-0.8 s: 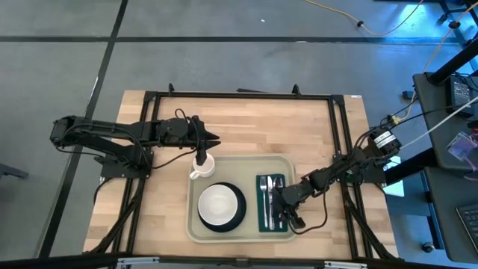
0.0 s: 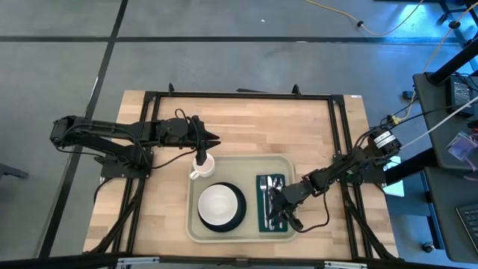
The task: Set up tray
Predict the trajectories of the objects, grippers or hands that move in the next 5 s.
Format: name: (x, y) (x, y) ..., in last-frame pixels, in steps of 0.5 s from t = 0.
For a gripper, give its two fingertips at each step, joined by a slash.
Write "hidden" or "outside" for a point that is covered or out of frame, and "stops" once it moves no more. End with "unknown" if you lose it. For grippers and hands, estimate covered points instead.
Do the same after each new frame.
robot's left gripper: (220, 138)/(221, 142) (220, 138)/(221, 142) (220, 138)/(221, 142) (220, 138)/(221, 142) (220, 138)/(221, 142) (220, 138)/(221, 142) (224, 142)/(224, 146) (214, 152)/(214, 157) (196, 152)/(194, 157) (193, 152)/(191, 156) (185, 142)/(184, 146)
robot's right gripper: (271, 225)/(268, 220) (270, 225)/(267, 220) (270, 225)/(267, 220) (272, 226)/(269, 222) (271, 223)/(268, 218) (271, 222)/(268, 217) (283, 219)/(278, 215) (305, 190)/(301, 185) (305, 172)/(303, 166) (303, 163)/(301, 157) (303, 162)/(301, 156)

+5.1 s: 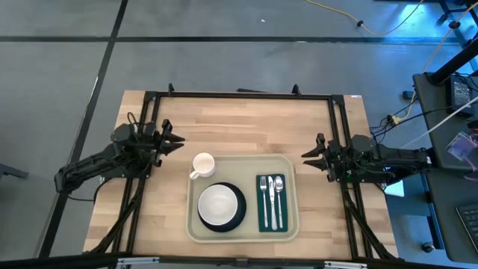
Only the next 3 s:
robot's right gripper: (303, 162)/(301, 157) (303, 162)/(301, 156) (302, 143)/(303, 138) (302, 139)/(304, 134) stops

